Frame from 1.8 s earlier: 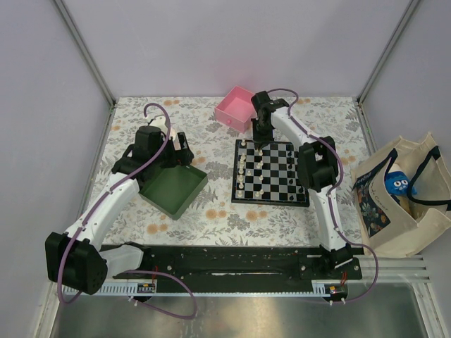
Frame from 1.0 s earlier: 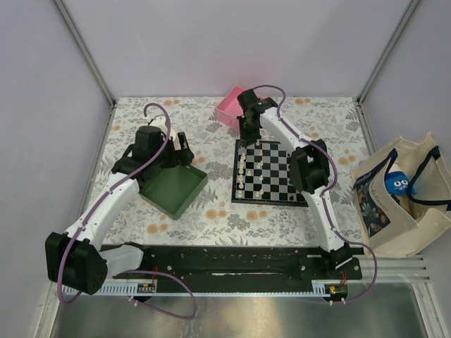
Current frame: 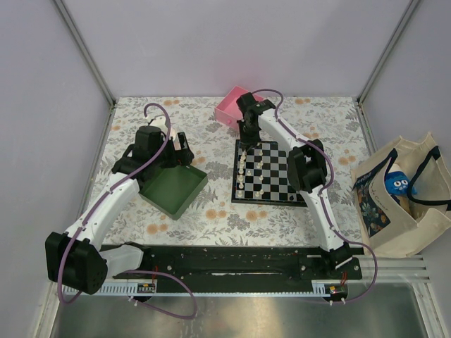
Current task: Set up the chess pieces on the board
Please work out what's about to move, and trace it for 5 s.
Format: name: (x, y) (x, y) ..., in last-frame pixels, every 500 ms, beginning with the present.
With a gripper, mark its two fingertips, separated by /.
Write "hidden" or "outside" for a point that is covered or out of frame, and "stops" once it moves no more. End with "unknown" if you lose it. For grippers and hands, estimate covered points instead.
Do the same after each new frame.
robot's right gripper: (243, 150)/(246, 150) (242, 147)/(246, 147) (257, 136)/(263, 136) (256, 141)/(262, 141) (257, 143)/(261, 143) (258, 143)/(260, 143) (257, 144)/(257, 144) (252, 145)/(252, 146) (251, 145)/(252, 145) (248, 146)/(254, 146) (252, 140)/(259, 140)

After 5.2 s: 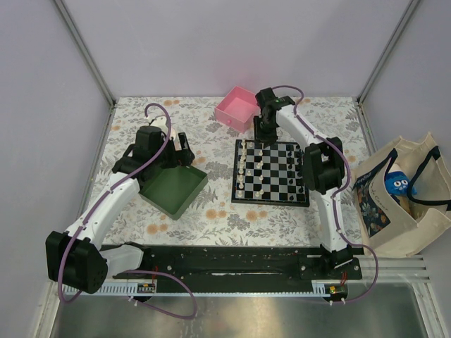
white chess pawn: (261, 153) (261, 153) (261, 153) (261, 153) (259, 150) (253, 149) stops
robot's right gripper: (257, 147)/(263, 147) (258, 149)/(264, 150) (259, 151)/(263, 151) (259, 151)/(263, 152) (260, 151)/(260, 151) (250, 150)/(251, 150) (251, 150)/(251, 150) (251, 149)/(251, 149) (251, 149)/(252, 149) (250, 151)/(254, 151) (258, 155)/(265, 155)

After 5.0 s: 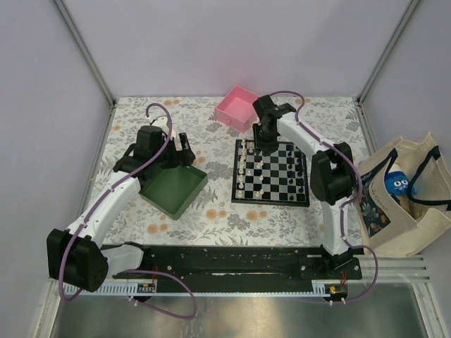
white chess pawn: (261, 163) (261, 163) (261, 163) (261, 161) (257, 153) (254, 156) stops
robot's right gripper: (258, 155)/(265, 155) (257, 156)/(264, 157) (258, 161)/(264, 161) (262, 161)/(263, 161) (256, 149)/(257, 149) (255, 155)/(255, 155) (251, 156)/(252, 156) (250, 156)/(253, 156) (253, 154)/(259, 154) (255, 161)/(261, 161) (256, 163)/(261, 164)

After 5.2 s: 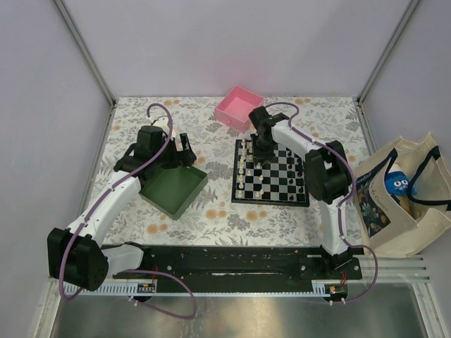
robot's right gripper: (257, 164)/(261, 165) (257, 165)/(258, 165) (252, 163)/(253, 163) (252, 162)/(253, 162) (251, 163)/(252, 163) (249, 163)/(254, 163) (254, 164)/(259, 164) (259, 176)/(265, 176) (261, 176)/(263, 176) (258, 177)/(259, 177) (252, 178)/(253, 178)

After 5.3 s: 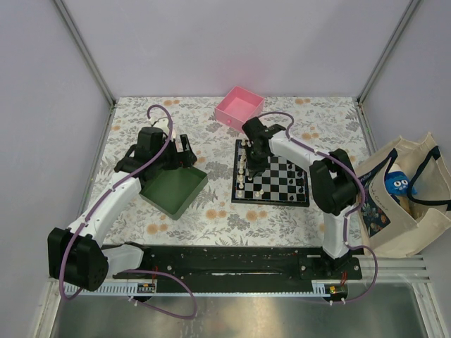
white chess pawn: (261, 192) (261, 192) (261, 192) (261, 192) (261, 192) (261, 192) (261, 192) (257, 185) (252, 186) stops
robot's right gripper: (251, 177)/(252, 177) (249, 178)/(253, 178) (251, 176)/(256, 176) (260, 188)/(266, 188) (260, 188)/(264, 188) (261, 189)/(264, 189) (262, 189)/(262, 189) (257, 182)/(258, 182) (252, 185)/(253, 185) stops

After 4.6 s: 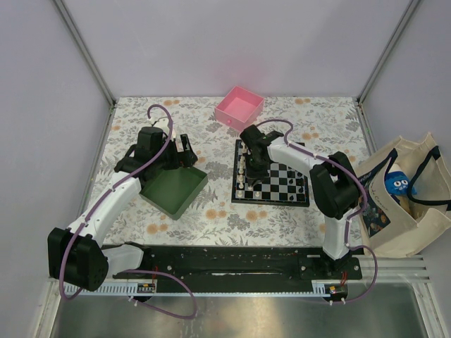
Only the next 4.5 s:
robot's right gripper: (250, 185)/(251, 185) (248, 184)/(252, 184) (247, 182)/(254, 182) (251, 183)/(258, 182) (256, 192)/(262, 192) (257, 193)/(261, 193) (257, 194)/(259, 194) (256, 194)/(257, 194) (252, 193)/(253, 193) (250, 193)/(251, 193)

